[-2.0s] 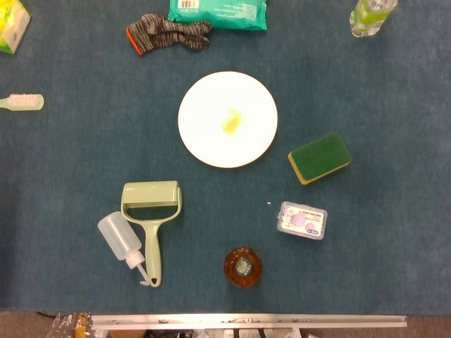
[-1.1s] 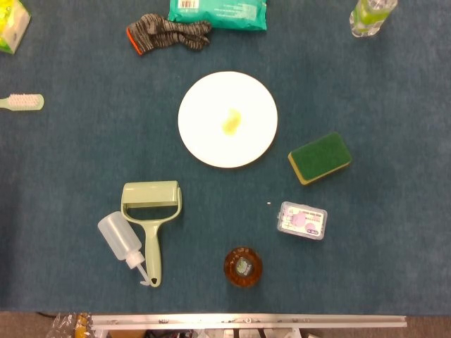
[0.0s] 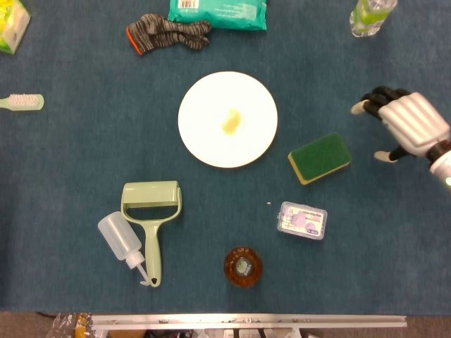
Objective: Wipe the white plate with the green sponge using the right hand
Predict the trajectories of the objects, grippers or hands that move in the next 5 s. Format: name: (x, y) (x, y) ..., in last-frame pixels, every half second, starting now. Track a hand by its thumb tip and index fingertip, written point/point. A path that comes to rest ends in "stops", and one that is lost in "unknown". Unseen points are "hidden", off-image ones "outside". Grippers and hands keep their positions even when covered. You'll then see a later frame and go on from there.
green and yellow sponge: (320, 158) (320, 158) (315, 161) (316, 161) (316, 159) (310, 145) (298, 119) (276, 104) (256, 106) (242, 108) (240, 108)
robot hand: (376, 155)/(352, 111) (352, 160)/(323, 119) (340, 168)/(310, 127) (340, 175)/(311, 137) (337, 171)/(311, 132) (330, 157)/(308, 120) (318, 131)/(298, 97) (295, 115)/(276, 83) (277, 114)/(256, 85) (265, 112)/(242, 87) (264, 110)/(240, 86)

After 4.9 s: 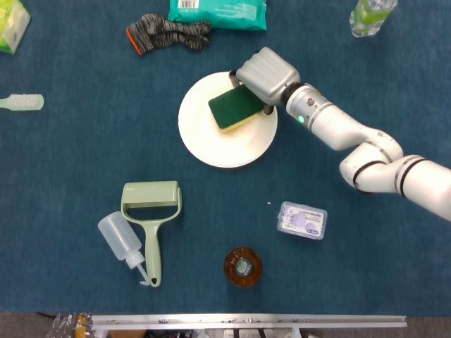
green and yellow sponge: (237, 108) (255, 106) (243, 105) (239, 106) (251, 106) (256, 100) (247, 104) (253, 104) (262, 95) (247, 97) (257, 98)
robot hand: (261, 110)/(236, 87) (275, 111)/(254, 84) (265, 109)/(242, 83) (261, 109)/(238, 84) (272, 110)/(250, 84) (276, 106)/(256, 78) (269, 107)/(247, 82) (275, 108)/(253, 82) (283, 101)/(262, 73) (268, 103)/(248, 75) (278, 104)/(257, 76)

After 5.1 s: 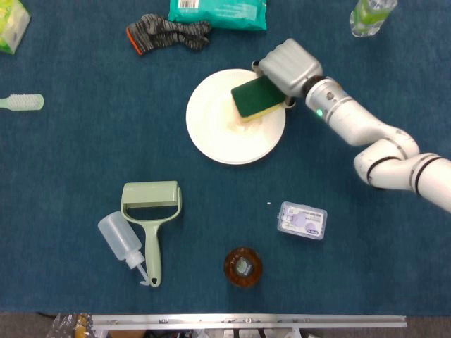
green and yellow sponge: (259, 99) (267, 90) (245, 106) (273, 96) (298, 95) (340, 132) (359, 149) stops
robot hand: (280, 104)/(259, 77) (288, 97)/(268, 68) (268, 108)/(245, 83) (293, 103)/(272, 75) (319, 105)/(299, 74) (361, 146)/(342, 111) (379, 163)/(362, 129) (385, 168)/(357, 104) outside outside outside

